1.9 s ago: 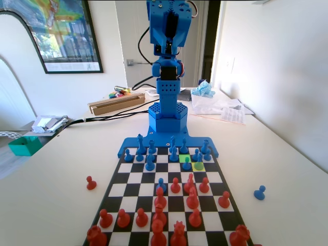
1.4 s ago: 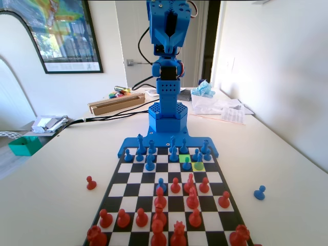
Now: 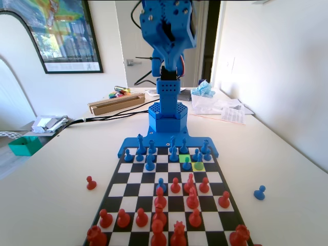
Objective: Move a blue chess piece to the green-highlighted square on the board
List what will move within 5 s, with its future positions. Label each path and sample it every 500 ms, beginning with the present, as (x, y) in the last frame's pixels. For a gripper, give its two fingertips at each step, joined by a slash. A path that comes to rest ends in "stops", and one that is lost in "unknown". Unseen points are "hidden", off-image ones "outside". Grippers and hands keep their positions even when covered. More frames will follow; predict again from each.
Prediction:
blue chess piece: (199, 163) (199, 163) (199, 163) (199, 163) (199, 163) (199, 163) (199, 163) (199, 163) (199, 163) (198, 159) (197, 153)
gripper: (165, 84)/(165, 84) (183, 112)/(183, 112) (198, 142)/(198, 142) (200, 152)/(207, 154) (196, 158)/(204, 161) (194, 162)/(202, 165) (198, 167)/(206, 170) (200, 168)/(207, 170) (196, 166)/(202, 168) (193, 165)/(195, 166) (195, 163)/(196, 164)

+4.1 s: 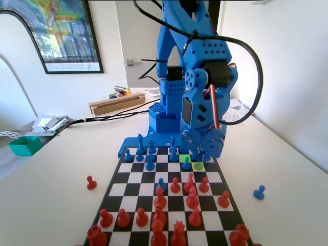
blue chess piece: (199, 163) (198, 158) (197, 152) (189, 147) (186, 150) (185, 154) stops
gripper: (194, 167)/(200, 168) (193, 165)/(195, 165) (194, 161)/(195, 162) (187, 151)/(188, 151) (182, 153)/(184, 153) (182, 157)/(183, 157) (182, 158)/(183, 159) (183, 159)/(186, 160) (183, 154)/(189, 156) (186, 127)/(195, 128) (170, 62)/(179, 62)

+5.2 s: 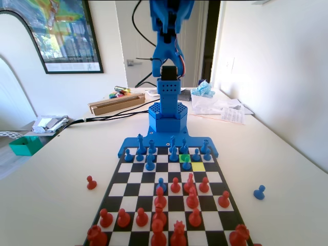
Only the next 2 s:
gripper: (167, 49)/(174, 49) (167, 65)/(169, 65) (164, 63)/(164, 63) stops

